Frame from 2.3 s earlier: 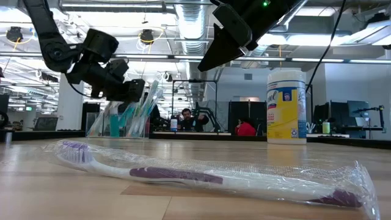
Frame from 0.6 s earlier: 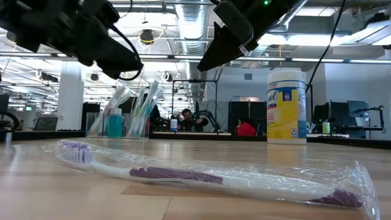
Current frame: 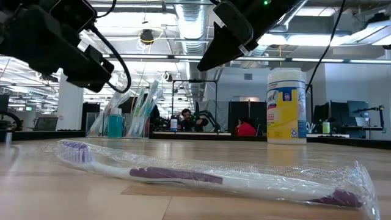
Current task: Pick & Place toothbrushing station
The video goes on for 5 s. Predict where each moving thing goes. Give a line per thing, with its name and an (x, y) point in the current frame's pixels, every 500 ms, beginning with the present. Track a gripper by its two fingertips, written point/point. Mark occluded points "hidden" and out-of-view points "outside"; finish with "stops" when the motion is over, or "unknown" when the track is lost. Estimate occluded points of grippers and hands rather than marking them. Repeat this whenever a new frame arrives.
wrapped purple and white toothbrush: (211, 177) (211, 177) (211, 177) (219, 178) (226, 179) (233, 178) (235, 168) (224, 142) (198, 109) (184, 97) (178, 90)
robot's left gripper: (109, 78)/(90, 66) (92, 105)/(64, 92) (84, 134)/(50, 126) (74, 133)/(36, 125) (78, 154)/(43, 151) (85, 164)/(48, 163) (77, 160)/(76, 160) (103, 102)/(103, 102) (117, 69)/(117, 69) (130, 46)/(130, 46) (143, 38)/(143, 38)
robot's right gripper: (199, 69)/(203, 69) (199, 69)/(203, 69) (199, 69)/(203, 69) (199, 69)/(203, 69) (199, 69)/(203, 69) (199, 69)/(203, 69) (199, 69)/(203, 69) (198, 69)/(202, 69) (186, 55)/(189, 59) (177, 47)/(179, 53) (174, 41)/(176, 48)

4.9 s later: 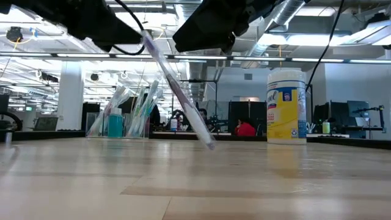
wrapped purple and white toothbrush: (178, 92) (175, 86) (169, 87) (169, 85) (166, 70) (163, 40) (155, 21) (153, 18) (153, 18) (153, 19) (144, 25)
robot's left gripper: (142, 41)/(142, 41) (146, 30)/(146, 30) (148, 31)/(148, 31) (148, 31)/(148, 31) (148, 24)/(146, 18) (146, 27)/(143, 20) (149, 17)/(145, 7) (160, 13)/(156, 1) (163, 10)/(162, 4) (163, 9)/(163, 8) (154, 16)/(154, 15)
robot's right gripper: (175, 42)/(176, 49) (170, 45)/(173, 52) (152, 66)/(156, 71) (152, 66)/(152, 67) (150, 57)/(150, 57) outside outside outside outside outside outside

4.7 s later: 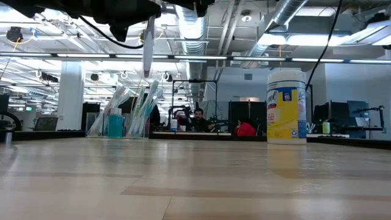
wrapped purple and white toothbrush: (150, 23) (139, 26) (126, 31) (117, 40) (115, 56) (112, 67) (108, 76) (106, 82) (107, 84) (107, 86) (106, 91)
robot's left gripper: (161, 14)/(161, 13) (148, 20)/(148, 19) (131, 33)/(131, 32) (121, 38)/(122, 37) (120, 52)/(120, 52) (115, 65)/(116, 65) (111, 73)/(112, 73) (109, 78)/(110, 78) (104, 78)/(104, 78) (110, 84)/(111, 84) (109, 86)/(109, 86)
robot's right gripper: outside outside/(160, 2) (164, 14)/(167, 19) (173, 24)/(175, 27) (210, 35)/(211, 38) (217, 37)/(218, 40) (216, 35)/(217, 38) (216, 32)/(216, 36) (216, 32)/(216, 35) (214, 34)/(215, 38) (209, 33)/(210, 36)

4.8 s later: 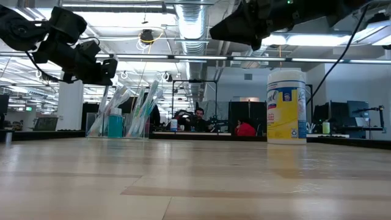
wrapped purple and white toothbrush: (107, 87) (104, 97) (102, 105) (103, 108) (103, 108) (104, 110) (104, 110) (101, 111) stops
robot's left gripper: (110, 84)/(110, 84) (103, 94)/(104, 94) (103, 102)/(104, 102) (102, 103)/(104, 103) (100, 104)/(104, 103) (97, 104)/(107, 103) (99, 103)/(108, 103) (108, 91)/(115, 90) (116, 80)/(121, 78) (128, 68)/(128, 63) (125, 62)/(124, 57)
robot's right gripper: (210, 33)/(211, 36) (209, 33)/(210, 36) (209, 33)/(210, 36) (209, 33)/(210, 36) (209, 33)/(210, 36) (209, 33)/(210, 36) (209, 33)/(210, 36) (209, 33)/(211, 36) (209, 33)/(210, 36) (207, 28)/(208, 31) (224, 14)/(224, 18)

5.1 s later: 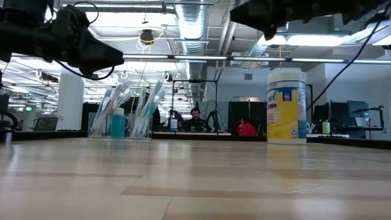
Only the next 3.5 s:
robot's left gripper: (124, 61)/(123, 56) (123, 60)/(121, 54) (114, 57)/(111, 51) (105, 52)/(102, 46) (98, 59)/(96, 54) (99, 58)/(97, 54) (100, 63)/(98, 59) (103, 65)/(101, 61)
robot's right gripper: (228, 13)/(228, 17) (248, 24)/(248, 26) (267, 32)/(266, 33) (281, 36)/(281, 37) (296, 45)/(296, 45) (307, 53)/(306, 54) (306, 57)/(306, 57) (306, 57)/(306, 57)

